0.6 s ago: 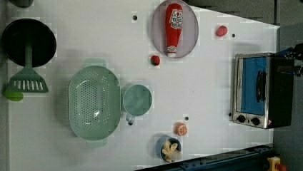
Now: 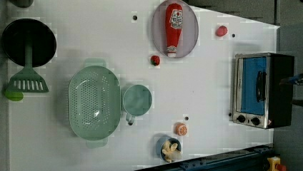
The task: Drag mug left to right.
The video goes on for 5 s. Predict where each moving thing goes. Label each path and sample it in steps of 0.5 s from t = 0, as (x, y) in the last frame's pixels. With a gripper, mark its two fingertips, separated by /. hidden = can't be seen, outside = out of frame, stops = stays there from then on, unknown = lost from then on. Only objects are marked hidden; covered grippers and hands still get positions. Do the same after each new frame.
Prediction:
green mug: (137, 102) (137, 102) (137, 102) (137, 102) (137, 102) (137, 102) (141, 102) (153, 100) (167, 97) (176, 95) (184, 93)
robot gripper: (292, 102)/(280, 83) (239, 103)/(232, 89) (186, 104)/(183, 96) (146, 104)/(146, 100) (145, 104)/(145, 100) (144, 104)/(144, 101) (147, 102)/(147, 100) (159, 98)/(159, 96) (171, 95)/(171, 93) (181, 92)/(181, 90) (188, 92)/(188, 89)

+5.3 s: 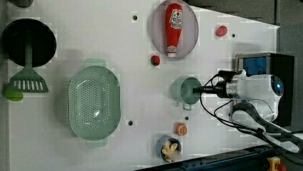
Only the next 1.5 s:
green mug: (188, 92) (194, 92) (200, 92) (205, 93)
robot gripper: (193, 91)/(193, 89) (199, 91)/(199, 88) (206, 90)/(206, 88) (212, 90)/(212, 87)

